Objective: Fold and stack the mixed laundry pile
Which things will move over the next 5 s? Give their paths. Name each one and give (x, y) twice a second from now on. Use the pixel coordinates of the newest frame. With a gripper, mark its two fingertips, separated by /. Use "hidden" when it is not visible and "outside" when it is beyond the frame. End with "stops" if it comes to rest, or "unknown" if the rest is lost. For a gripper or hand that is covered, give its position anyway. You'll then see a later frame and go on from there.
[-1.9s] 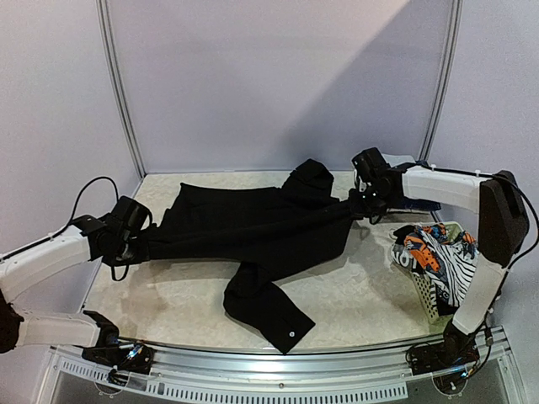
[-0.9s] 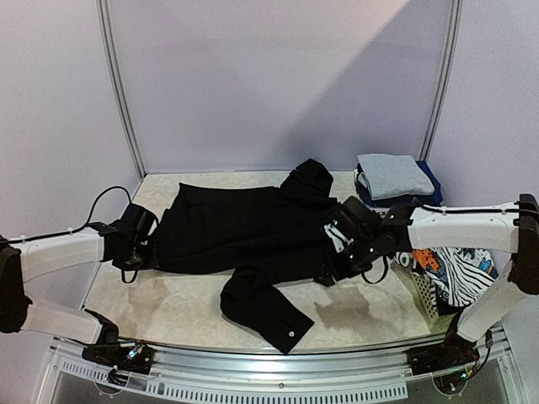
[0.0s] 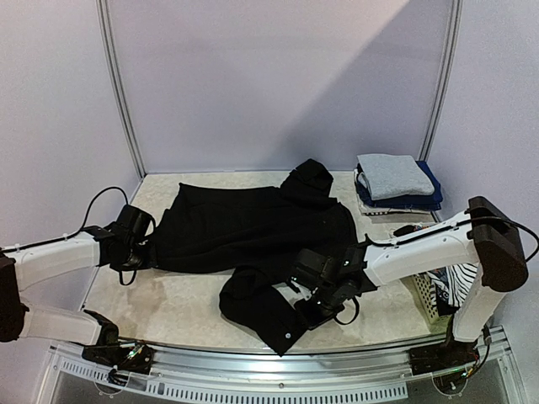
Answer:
black long-sleeved shirt: (259, 241) (259, 242) (268, 240) (278, 232) (293, 224) (286, 233) (280, 235) (270, 236) (265, 232) stops
robot's left gripper: (148, 259)/(148, 259) (148, 259)/(148, 259) (146, 252)/(146, 252) (146, 253)/(146, 253) (136, 243)/(136, 243) (148, 261)/(148, 261) (149, 273)/(149, 273) (150, 261)/(150, 261) (150, 251)/(150, 251) (154, 248)/(154, 248) (129, 240)/(156, 238)
robot's right gripper: (300, 327)/(308, 323) (304, 327)/(304, 327) (325, 292)/(325, 292) (376, 200)/(376, 200) (423, 141)/(423, 141) (393, 144)/(393, 144) (375, 144)/(375, 144) (356, 123)/(356, 123) (356, 94)/(356, 94) (345, 110)/(345, 110) (338, 112)/(338, 112)

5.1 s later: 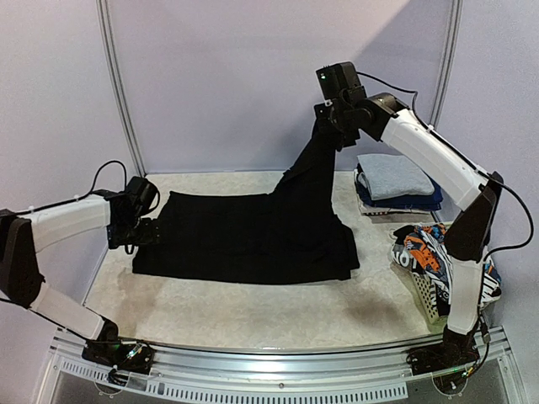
black long-sleeved shirt: (261, 230) (260, 231) (259, 232) (258, 233) (258, 235) (258, 235) (258, 235) (258, 236) (258, 237) (261, 234) (263, 242)
robot's left gripper: (121, 243)/(152, 239) (118, 267)/(142, 256) (138, 274)/(154, 264) (152, 262)/(153, 261) (154, 261)/(154, 261) (153, 262)/(153, 262) (152, 262)/(152, 262) (152, 262)/(152, 262) (151, 262)/(151, 262) (157, 254)/(157, 254) (146, 260)/(146, 260)
robot's right gripper: (335, 113)/(335, 113) (327, 109)/(327, 109) (309, 130)/(309, 130) (246, 170)/(246, 170) (248, 249)/(275, 241) (345, 264)/(368, 261) (337, 271)/(350, 271) (330, 284)/(345, 284) (329, 282)/(344, 281) (343, 282)/(344, 282) (372, 264)/(375, 263)

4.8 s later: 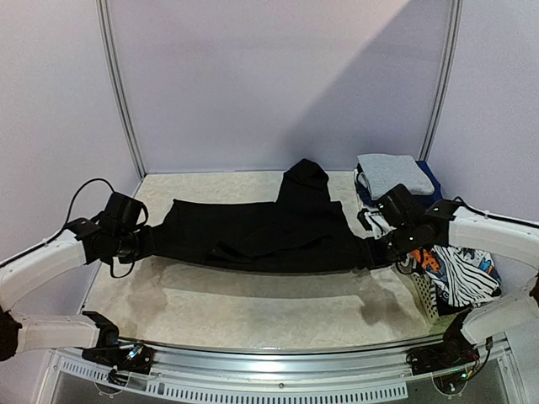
black long-sleeved shirt: (265, 231) (259, 255) (259, 255) (259, 255) (260, 254) (261, 248) (263, 244) (265, 240) stops
robot's left gripper: (152, 247)/(152, 247) (137, 286)/(155, 278) (139, 245)/(169, 238) (162, 223)/(181, 218) (174, 217)/(184, 214) (180, 212)/(180, 212) (168, 202)/(183, 196) (159, 181)/(189, 177) (201, 249)/(227, 261) (216, 271)/(236, 281) (232, 264)/(232, 264)
robot's right gripper: (360, 263)/(360, 263) (372, 288)/(391, 288) (335, 227)/(366, 228) (327, 205)/(351, 208) (322, 215)/(335, 217) (331, 198)/(331, 198) (329, 188)/(342, 188) (317, 169)/(345, 166) (329, 219)/(355, 214) (330, 245)/(333, 245) (325, 249)/(329, 249)

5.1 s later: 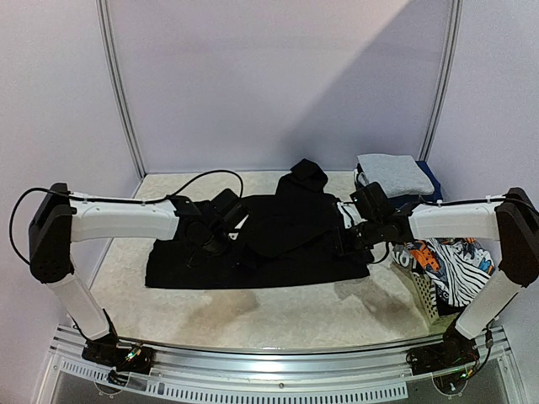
robot's left gripper: (234, 254)/(234, 254) (234, 182)/(234, 182) (245, 153)/(245, 153) (229, 160)/(229, 160) (213, 193)/(213, 193) (203, 221)/(203, 221) (212, 171)/(212, 171) (240, 131)/(240, 131) (242, 118)/(242, 118) (233, 117)/(233, 117) (241, 132)/(241, 132)
robot's right gripper: (325, 248)/(329, 248) (312, 241)/(315, 241) (305, 254)/(308, 254) (313, 251)/(316, 251) (301, 260)/(312, 259) (308, 259)/(319, 257) (296, 260)/(308, 258) (286, 261)/(294, 258) (291, 254)/(309, 249) (286, 254)/(311, 247) (282, 256)/(304, 249)

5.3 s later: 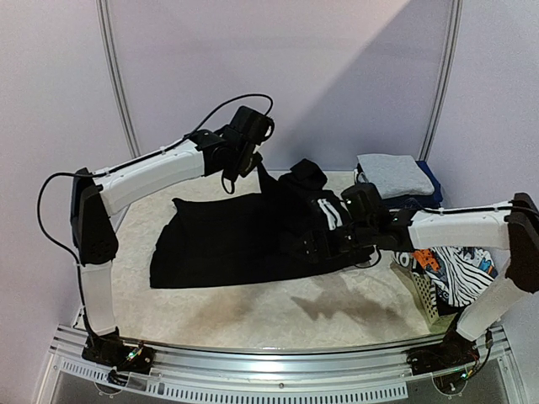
black long-sleeved shirt: (265, 233) (265, 235) (265, 235) (265, 235) (265, 235) (265, 235) (265, 235) (263, 234) (263, 234) (264, 236) (269, 248)
robot's left gripper: (238, 150)/(238, 150) (203, 205)/(203, 205) (178, 239)/(199, 264) (177, 273)/(201, 276) (202, 267)/(217, 262) (209, 246)/(209, 246) (184, 267)/(184, 268) (173, 269)/(180, 271) (146, 250)/(165, 251) (188, 257)/(198, 258) (195, 260)/(203, 261)
robot's right gripper: (290, 251)/(312, 246) (303, 225)/(328, 220) (292, 225)/(318, 221) (295, 225)/(320, 223) (295, 229)/(320, 227) (297, 231)/(323, 228) (293, 234)/(315, 234) (287, 232)/(303, 233) (272, 227)/(284, 228) (292, 242)/(300, 243) (300, 248)/(307, 248)

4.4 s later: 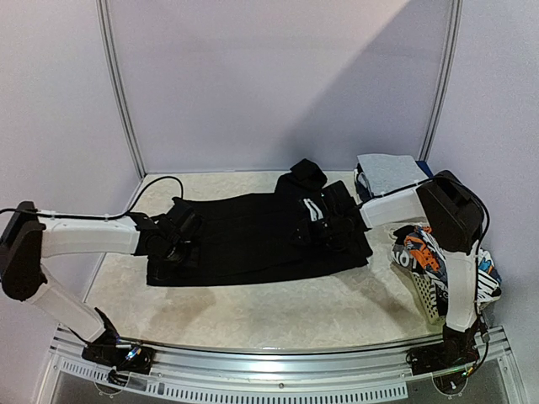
black long-sleeved shirt: (263, 234) (268, 245) (273, 257) (278, 270) (278, 270) (278, 270) (278, 270) (277, 269) (269, 265) (264, 264) (264, 264)
robot's left gripper: (184, 255)/(194, 256) (193, 259)/(202, 260) (203, 283)/(213, 285) (189, 299)/(204, 303) (167, 237)/(193, 241) (161, 232)/(176, 232) (170, 252)/(180, 252) (177, 249)/(177, 249) (151, 241)/(155, 241) (149, 213)/(167, 211) (162, 222)/(173, 220)
robot's right gripper: (288, 241)/(296, 241) (296, 246)/(303, 246) (310, 262)/(317, 262) (317, 284)/(330, 282) (313, 198)/(336, 198) (318, 200)/(341, 198) (314, 206)/(337, 204) (314, 206)/(336, 204) (314, 206)/(336, 204) (320, 177)/(342, 176) (311, 181)/(330, 181)

